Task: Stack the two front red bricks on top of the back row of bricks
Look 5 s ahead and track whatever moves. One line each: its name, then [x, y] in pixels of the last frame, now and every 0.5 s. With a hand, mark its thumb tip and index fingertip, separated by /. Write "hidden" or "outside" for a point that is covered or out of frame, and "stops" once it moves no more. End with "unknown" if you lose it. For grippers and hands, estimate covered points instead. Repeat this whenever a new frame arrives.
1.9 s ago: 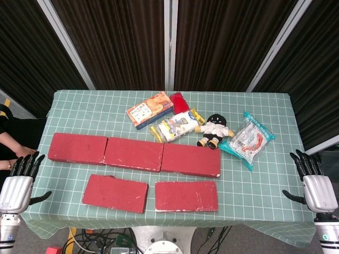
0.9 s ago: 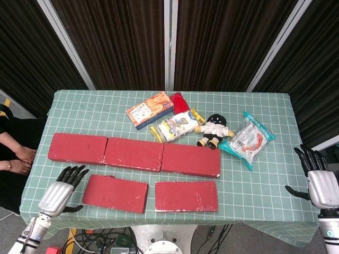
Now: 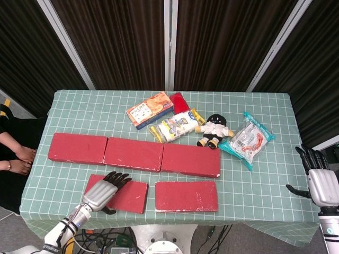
red brick: [115, 194] [115, 193] [114, 192] [110, 187] [106, 167] [107, 150] [109, 147] [105, 147] stops
left robot hand: [115, 212]/[131, 179] [118, 210]/[132, 177] [116, 209]/[131, 177] [112, 205]/[126, 173] [108, 184]/[120, 151] [109, 165]/[121, 134] [109, 161]/[122, 132] [106, 161]/[120, 132] stops
right robot hand: [286, 185]/[296, 147] [288, 185]/[299, 147] [288, 184]/[300, 147] [289, 184]/[301, 146] [290, 183]/[302, 145] [290, 182]/[303, 144] [291, 180]/[305, 143] [288, 180]/[300, 141] stops
person's left hand: [33, 150]/[37, 153] [33, 150]/[37, 153] [33, 150]/[37, 153] [33, 150]/[37, 153] [33, 150]/[37, 153] [33, 150]/[37, 153] [33, 150]/[37, 153] [33, 150]/[37, 153] [33, 150]/[37, 153] [33, 149]/[36, 152] [34, 142]/[36, 148]
person's right hand with bracelet: [25, 161]/[31, 166] [25, 161]/[31, 166] [25, 161]/[31, 166] [25, 161]/[31, 166] [25, 161]/[31, 166] [25, 161]/[31, 166] [25, 161]/[31, 166] [25, 161]/[31, 166] [25, 161]/[31, 166] [25, 160]/[32, 164] [28, 153]/[34, 157]

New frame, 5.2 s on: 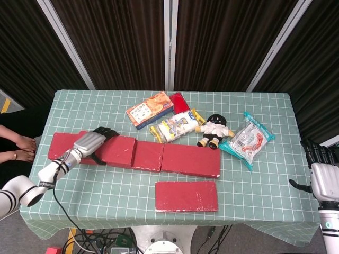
left robot hand: [106, 164]/[119, 135] [105, 164]/[119, 132] [104, 165]/[118, 133] [81, 173]/[88, 138] [59, 181]/[58, 144] [52, 186]/[46, 149] [48, 189]/[41, 151] [46, 189]/[39, 151] stops
right robot hand: [289, 180]/[301, 141] [290, 180]/[302, 141] [287, 181]/[298, 142] [265, 197]/[262, 158] [228, 214]/[210, 178] [201, 215]/[180, 183] [199, 212]/[180, 180] [197, 215]/[178, 183] [195, 216]/[176, 183] [193, 215]/[176, 182] [192, 214]/[176, 181]
person's left hand: [34, 140]/[36, 146] [34, 137]/[36, 143] [34, 140]/[35, 146] [31, 151]/[33, 157] [26, 158]/[28, 165] outside outside outside outside outside outside
person's right hand with bracelet: [29, 151]/[34, 154] [30, 147]/[35, 150] [29, 152]/[34, 155] [24, 163]/[29, 166] [20, 170]/[26, 174] outside outside outside outside outside outside

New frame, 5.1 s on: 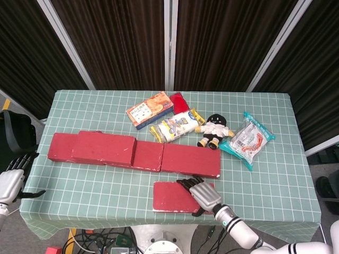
red brick with white chips: [184, 197] [185, 190] [186, 166] [178, 154] [171, 154] [166, 154] [163, 155] stops
right robot hand: [192, 214]/[176, 181] [193, 208]/[179, 173] [194, 186]/[182, 149] [187, 172]/[174, 136] [178, 170]/[166, 136] [173, 170]/[161, 137] [170, 170]/[158, 138] stops

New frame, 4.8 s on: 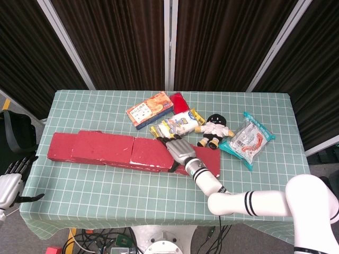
left robot hand: [44, 194]/[38, 156] [45, 194]/[39, 156] [44, 195]/[39, 157] [44, 195]/[39, 157] [45, 195]/[39, 157] [46, 194]/[40, 156] [49, 194]/[43, 156] stops
right robot hand: [168, 171]/[156, 138] [168, 170]/[156, 138] [168, 170]/[155, 138] [168, 170]/[155, 138] [168, 170]/[156, 137] [183, 168]/[174, 133] [217, 166]/[212, 125] [200, 165]/[192, 129] [191, 166]/[182, 131] stops

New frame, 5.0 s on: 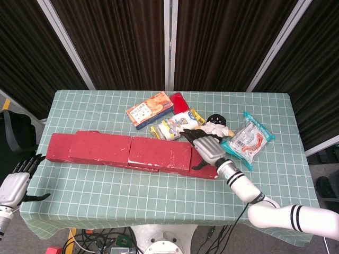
right robot hand: [192, 168]/[180, 132] [180, 174]/[167, 139] [173, 171]/[161, 138] [173, 171]/[162, 137] [174, 169]/[164, 137] [176, 169]/[166, 137] [175, 171]/[165, 138] [173, 171]/[164, 138] [172, 171]/[162, 139] [171, 172]/[161, 139] [176, 171]/[166, 137]

